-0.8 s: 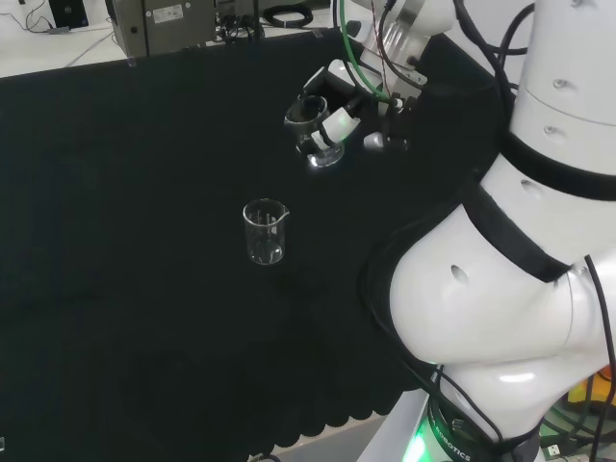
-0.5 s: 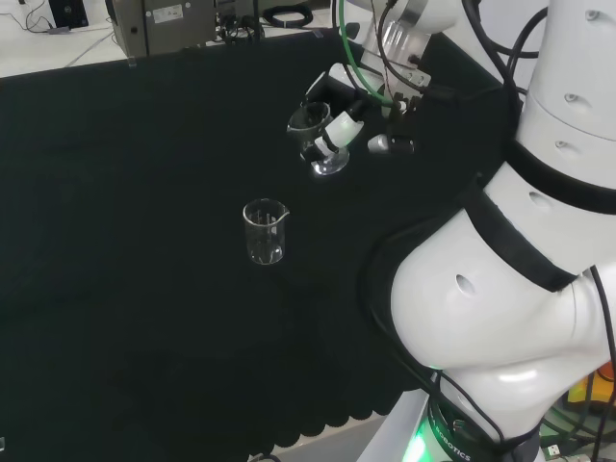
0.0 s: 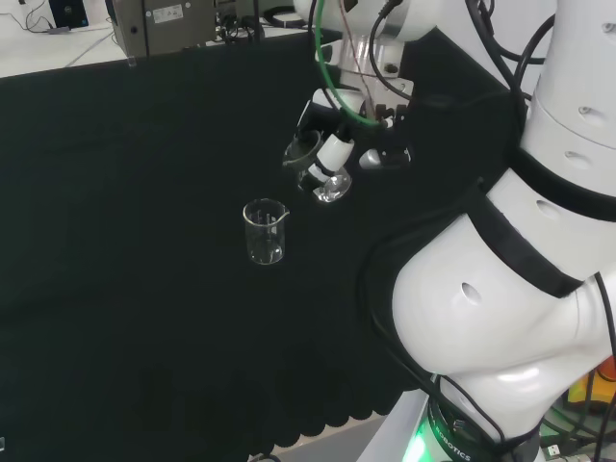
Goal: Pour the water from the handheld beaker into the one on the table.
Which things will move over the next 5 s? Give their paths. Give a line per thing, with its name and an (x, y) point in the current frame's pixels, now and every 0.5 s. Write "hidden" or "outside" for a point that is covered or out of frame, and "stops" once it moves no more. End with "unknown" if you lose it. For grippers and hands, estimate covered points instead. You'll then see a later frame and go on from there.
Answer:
clear glass beaker: (318, 167) (314, 182) (302, 177) (299, 170) (289, 160) (311, 195) (306, 193) (303, 190) (301, 188) (300, 187) hidden
robot's hand: (296, 170) (294, 189) (283, 186) (279, 176) (269, 165) (294, 203) (291, 202) (288, 200) stops

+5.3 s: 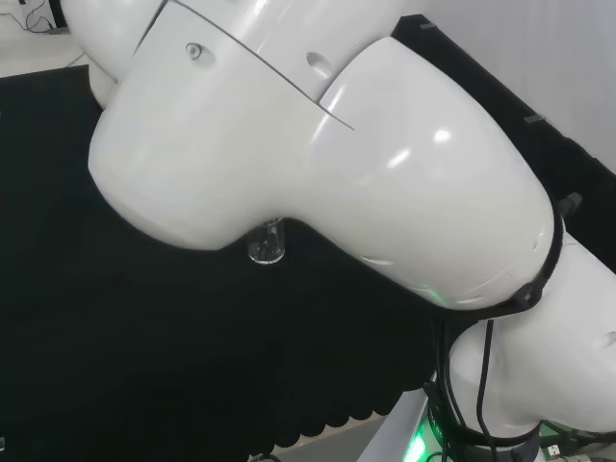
robot's hand: (285, 194) (283, 194) (279, 194) (280, 193) (281, 192) (281, 192) (281, 193) (280, 193) (279, 191) (281, 185) (279, 181)

